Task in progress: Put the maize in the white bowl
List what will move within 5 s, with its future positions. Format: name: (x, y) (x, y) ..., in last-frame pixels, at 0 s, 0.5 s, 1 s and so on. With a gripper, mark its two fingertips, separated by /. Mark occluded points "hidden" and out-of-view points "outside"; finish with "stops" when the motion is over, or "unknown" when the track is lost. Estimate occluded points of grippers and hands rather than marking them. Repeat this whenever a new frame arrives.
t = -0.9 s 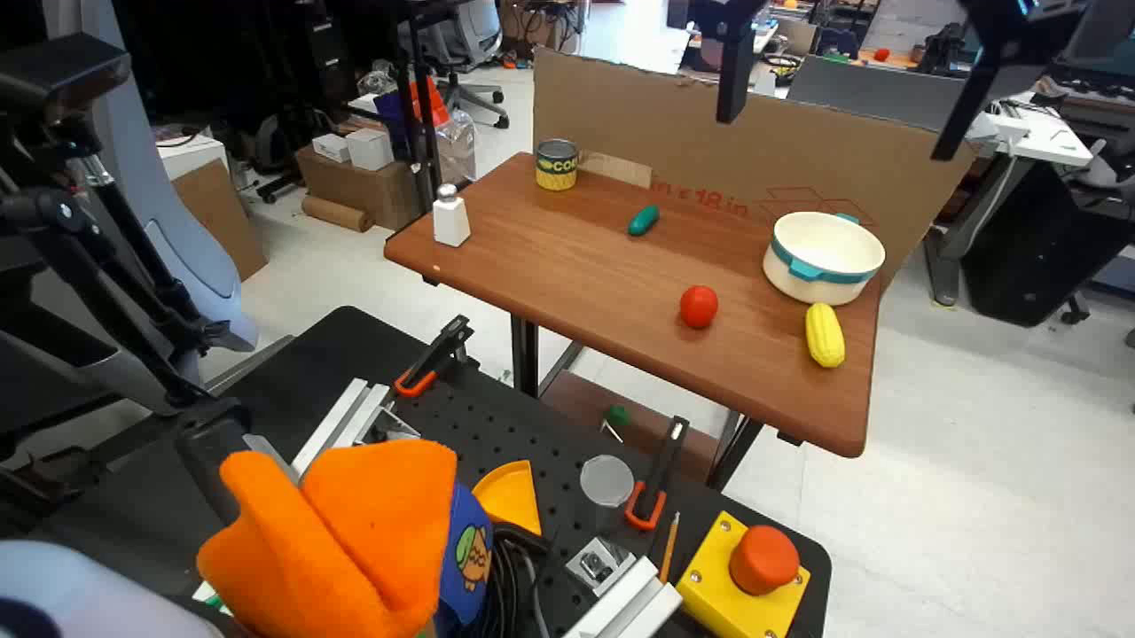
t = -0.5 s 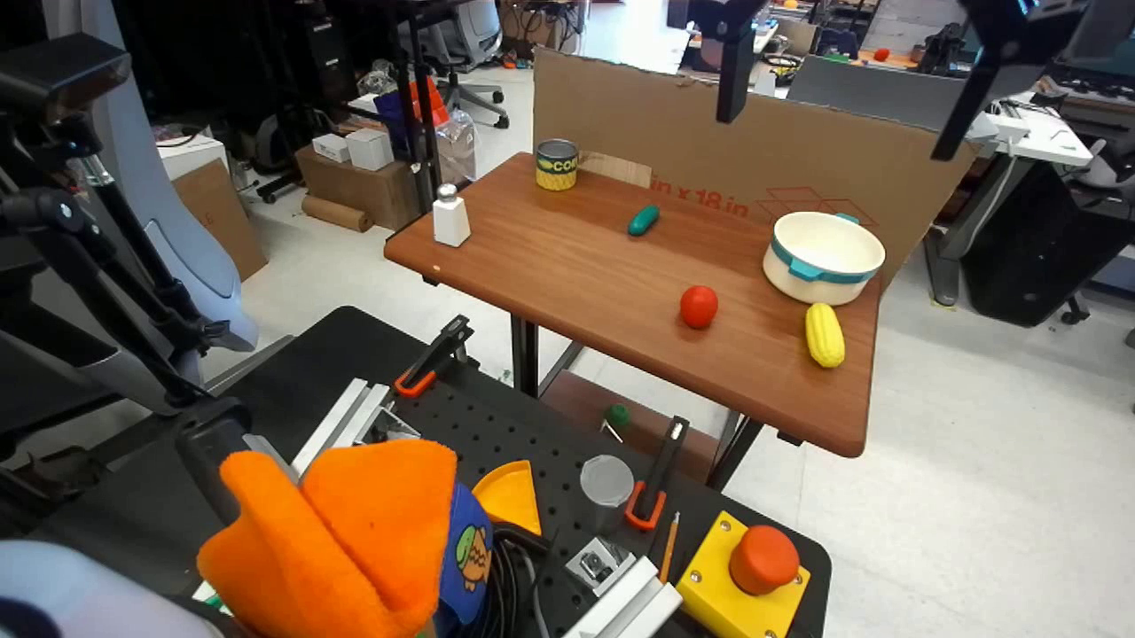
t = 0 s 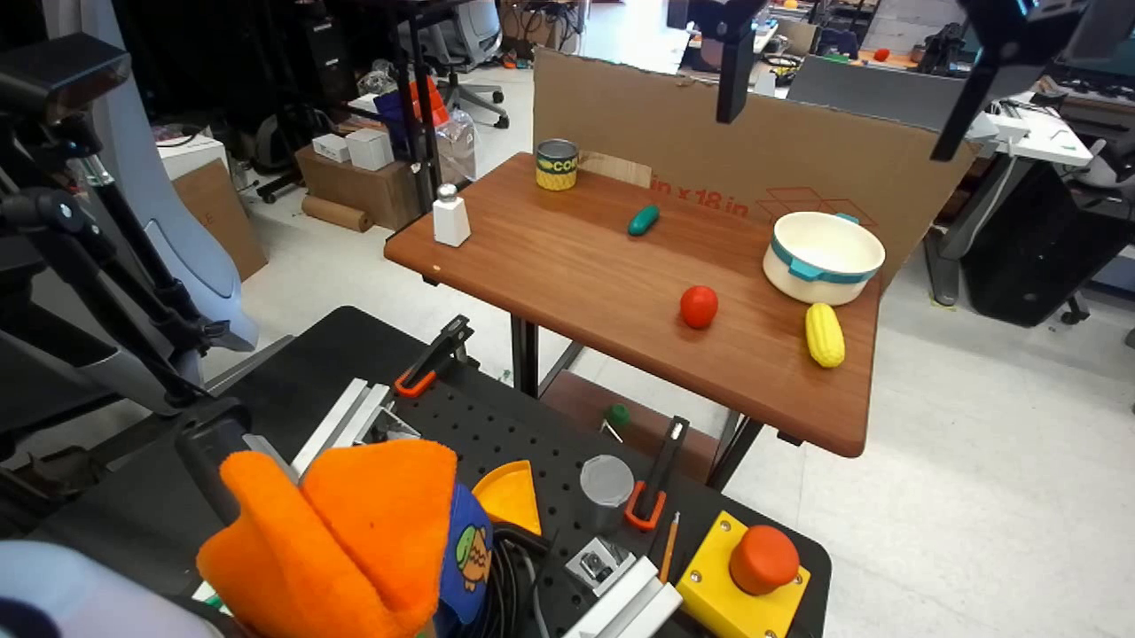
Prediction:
yellow toy maize: (825, 335) (825, 335) (825, 335) (825, 335) (825, 335) (825, 335) (825, 335) (829, 340) (871, 281) (903, 181) (876, 167)
gripper: (933, 149)/(737, 117) (959, 172)/(787, 146) (953, 249)/(818, 224) (933, 298)/(829, 279) (894, 320)/(805, 305) (873, 339)/(787, 331) (849, 357)/(786, 352) (848, 367)/(806, 364) (888, 337)/(839, 335) (929, 209)/(876, 211) (899, 195)/(851, 198)

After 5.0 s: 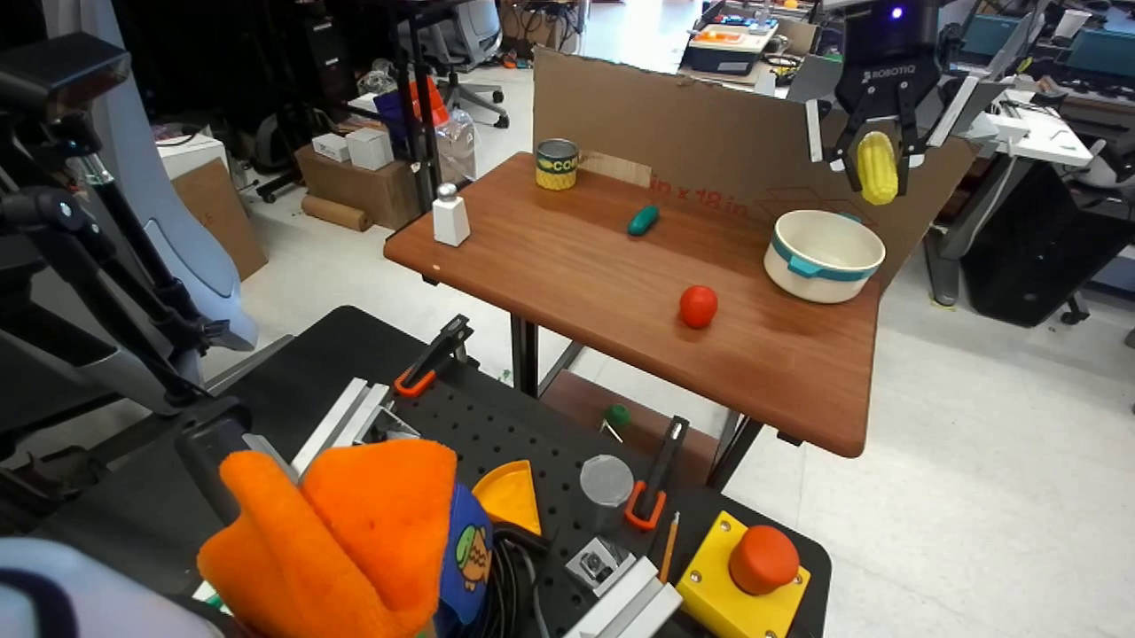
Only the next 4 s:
yellow toy maize: (876, 167) (853, 195) (841, 213) (831, 231) (835, 232) (835, 232) (837, 268) stops
gripper: (899, 195)/(851, 198) (873, 221)/(830, 223) (851, 247)/(810, 249) (849, 254)/(808, 255) (854, 252)/(814, 255) (854, 252)/(814, 255) (871, 245)/(800, 249) (889, 218)/(805, 219) (900, 210)/(814, 207)

